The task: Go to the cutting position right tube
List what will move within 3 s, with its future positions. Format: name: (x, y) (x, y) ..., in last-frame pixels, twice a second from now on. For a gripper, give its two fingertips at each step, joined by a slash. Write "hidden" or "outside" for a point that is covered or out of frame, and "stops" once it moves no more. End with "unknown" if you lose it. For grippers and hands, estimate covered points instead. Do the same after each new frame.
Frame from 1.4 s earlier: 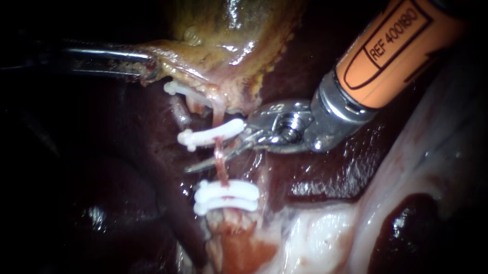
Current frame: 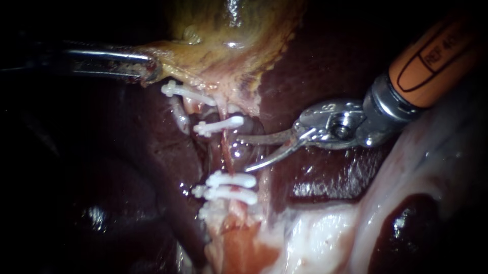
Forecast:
thin reddish tube: (226, 149) (226, 149) (226, 148) (228, 148) (222, 149) (215, 149) (210, 150)
white surgical clip: (219, 126) (219, 126) (219, 126) (219, 125) (214, 127) (206, 130) (201, 132)
white surgical clip: (231, 180) (231, 179) (230, 180) (231, 179) (227, 181) (223, 185) (219, 187)
right gripper: (236, 139)/(244, 170) (242, 139)/(251, 171) (201, 146)/(204, 177) (188, 143)/(189, 174) (177, 143)/(178, 176) (167, 143)/(169, 178) (159, 143)/(161, 180)

